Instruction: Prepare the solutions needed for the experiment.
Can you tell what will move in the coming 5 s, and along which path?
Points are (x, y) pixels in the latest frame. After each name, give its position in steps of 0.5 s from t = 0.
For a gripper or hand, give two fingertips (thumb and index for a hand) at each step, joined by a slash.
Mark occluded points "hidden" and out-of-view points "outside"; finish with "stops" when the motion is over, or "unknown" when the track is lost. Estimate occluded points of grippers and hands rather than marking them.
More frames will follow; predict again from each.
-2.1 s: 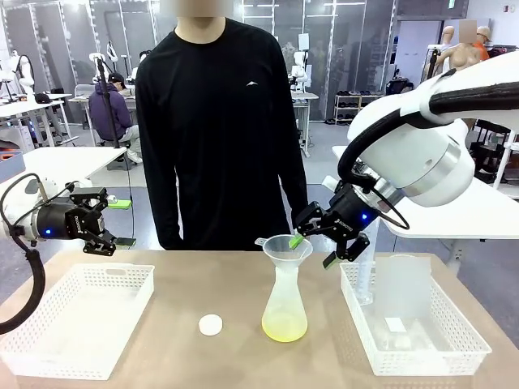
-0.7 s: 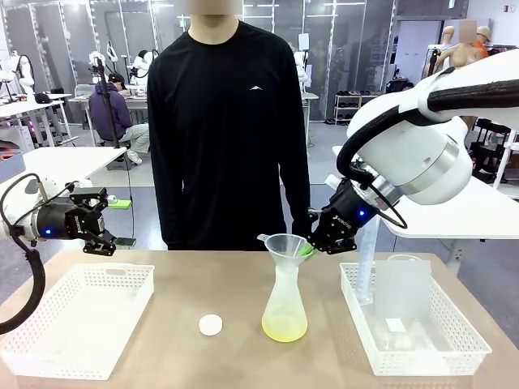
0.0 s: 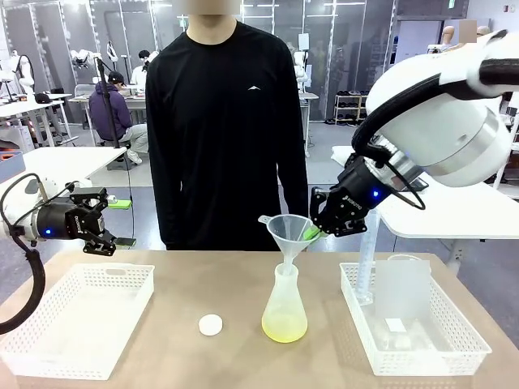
clear plastic funnel: (289, 241) (292, 222) (312, 216) (357, 217) (407, 226) (418, 252) (411, 297) (406, 316) (408, 329) (407, 334) (407, 333)
conical flask with yellow liquid: (285, 305) (285, 305) (285, 305) (285, 305) (285, 305) (285, 305) (270, 282) (264, 271) (266, 264) (270, 260) (266, 258)
white screw cap: (211, 325) (211, 325) (211, 325) (211, 325) (211, 325) (211, 325) (211, 325) (211, 325) (211, 325) (217, 311) (232, 275)
hand on the left: outside outside outside outside outside outside outside outside (203, 266)/(199, 277) (228, 299)/(226, 317) (239, 265)/(237, 280)
hand on the right: outside (295, 248)/(299, 254) (293, 244)/(296, 250) (287, 238)/(290, 244) (280, 256)/(306, 273) (274, 270)/(296, 284) (265, 242)/(278, 259) (262, 231)/(271, 249) (261, 227)/(273, 241) (262, 224)/(277, 235) (262, 221)/(271, 234)
robot's right gripper: (308, 240)/(306, 240) (311, 221)/(310, 221) (317, 218)/(316, 217) (369, 218)/(368, 217) (435, 224)/(434, 223) (436, 250)/(434, 249) (430, 297)/(429, 296) (424, 307)/(417, 303) (431, 309)/(401, 291) stops

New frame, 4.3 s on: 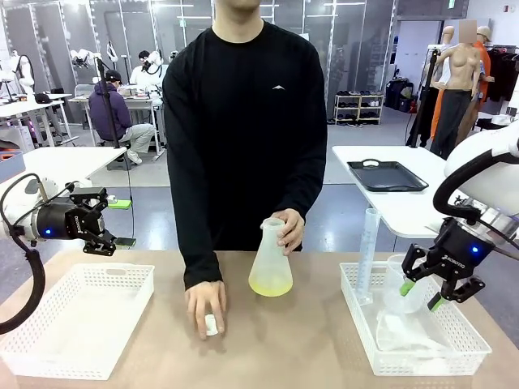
conical flask with yellow liquid: (271, 260) (268, 259) (264, 257) (261, 256) (263, 255) (264, 255) (264, 256) (261, 259) (257, 270) (254, 292) (254, 304)
white screw cap: (211, 325) (226, 289) (241, 253) (256, 217) (257, 217) (258, 216) (259, 218) (258, 221) (255, 232) (254, 256) (253, 269)
hand on the left: (224, 312)/(221, 331) (235, 278)/(233, 295) (245, 244)/(244, 259) (256, 211)/(255, 222) (263, 209)/(257, 219) (270, 208)/(258, 217) (266, 201)/(257, 215) (264, 210)/(259, 221) (260, 224)/(258, 236) (261, 248)/(258, 262) (259, 257)/(243, 268)
hand on the right: (262, 225)/(279, 235) (262, 222)/(273, 234) (262, 219)/(268, 234) (262, 216)/(262, 233) (265, 214)/(263, 232) (269, 211)/(264, 230) (268, 211)/(265, 231) (265, 213)/(265, 233) (260, 219)/(270, 244) (280, 230)/(291, 243) (290, 233)/(293, 236)
robot's right gripper: (428, 309)/(403, 294) (428, 308)/(403, 293) (427, 307)/(402, 292) (386, 266)/(368, 249) (379, 260)/(373, 238) (384, 255)/(385, 230) stops

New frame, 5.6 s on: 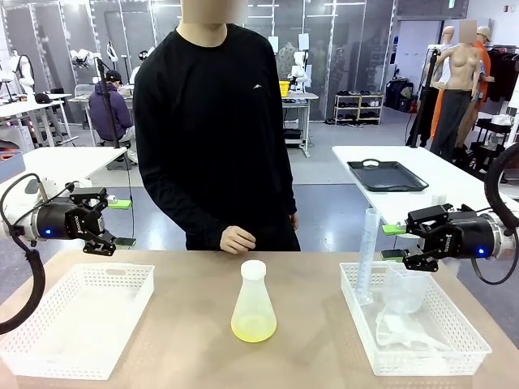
clear plastic funnel: (407, 332) (407, 332) (407, 332) (404, 321) (397, 292) (390, 263) (377, 213) (373, 175) (384, 170) (392, 173) (393, 173)
white perforated basket: (412, 319) (412, 319) (412, 319) (408, 309) (399, 282) (390, 255) (374, 208) (370, 172) (380, 167) (388, 170) (389, 170)
clear graduated cylinder: (367, 257) (367, 257) (367, 257) (366, 249) (364, 228) (361, 208) (348, 173) (348, 147) (362, 145) (371, 149) (371, 149)
clear plastic beaker: (405, 284) (405, 284) (405, 284) (403, 276) (398, 254) (392, 232) (375, 193) (370, 160) (382, 156) (390, 160) (390, 160)
hand on the left: (255, 240)/(254, 247) (276, 243)/(279, 251) (310, 259)/(315, 268) (346, 276)/(351, 287) (360, 267)/(365, 276) (375, 257)/(378, 266) (378, 215)/(378, 221) (382, 175)/(381, 181) (393, 169)/(391, 175) (400, 171)/(399, 178) (402, 172)/(400, 178)
hand on the right: (292, 226)/(294, 230) (305, 225)/(308, 228) (325, 223)/(325, 225) (344, 217)/(343, 223) (348, 212)/(354, 220) (351, 206)/(365, 217) (347, 179)/(357, 190) (351, 154)/(357, 161) (364, 150)/(370, 156) (373, 152)/(378, 158) (374, 152)/(378, 158)
robot's left gripper: (131, 208)/(135, 241) (130, 202)/(137, 234) (145, 204)/(155, 210) (162, 213)/(166, 209) (164, 218)/(171, 211) (188, 231)/(199, 211) (193, 233)/(204, 214) (232, 243)/(245, 226) (236, 245)/(249, 228) (235, 255)/(248, 238) (234, 260)/(250, 243)

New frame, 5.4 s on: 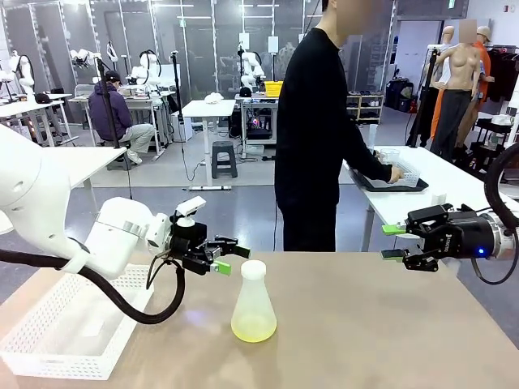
conical flask with yellow liquid: (254, 305) (254, 305) (254, 305) (254, 305) (254, 305) (253, 305) (250, 301) (245, 291) (241, 281) (223, 265) (177, 249)
white screw cap: (253, 270) (253, 270) (253, 270) (253, 270) (253, 270) (252, 270) (250, 265) (245, 253) (241, 242) (224, 225) (177, 210)
robot's left gripper: (232, 271)/(250, 254) (235, 275)/(253, 257) (243, 285)/(262, 267) (250, 293)/(270, 275) (253, 297)/(274, 280) (262, 292)/(273, 282) (268, 286)/(271, 284) (269, 284)/(272, 282) (265, 274)/(270, 270) (246, 240)/(252, 236) (198, 230)/(203, 226)

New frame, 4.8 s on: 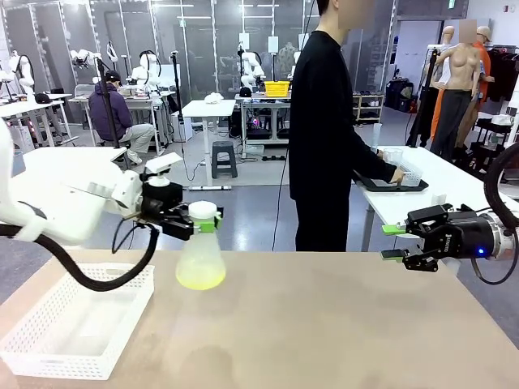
conical flask with yellow liquid: (201, 250) (136, 245) (84, 245) (75, 254) (81, 266) (86, 277) (90, 284) (93, 291) stops
white screw cap: (203, 210) (132, 208) (76, 208) (65, 217) (71, 230) (76, 243) (81, 250) (86, 258) stops
robot's left gripper: (221, 231)/(226, 227) (158, 225)/(163, 221) (92, 221)/(97, 216) (89, 230)/(94, 225) (94, 242)/(98, 237) (100, 264)/(104, 259) (104, 273)/(109, 266) (98, 280)/(113, 261) (90, 281)/(110, 258) stops

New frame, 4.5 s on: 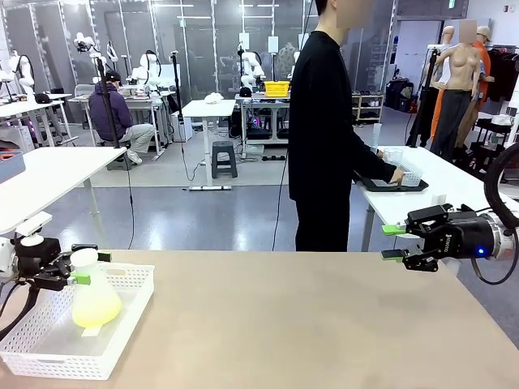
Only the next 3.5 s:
robot's left gripper: (90, 281)/(110, 258) (90, 281)/(110, 258) (52, 274)/(78, 254) (4, 238)/(42, 237) outside/(31, 239) outside/(36, 245) (27, 249)/(44, 279) (30, 249)/(45, 281)

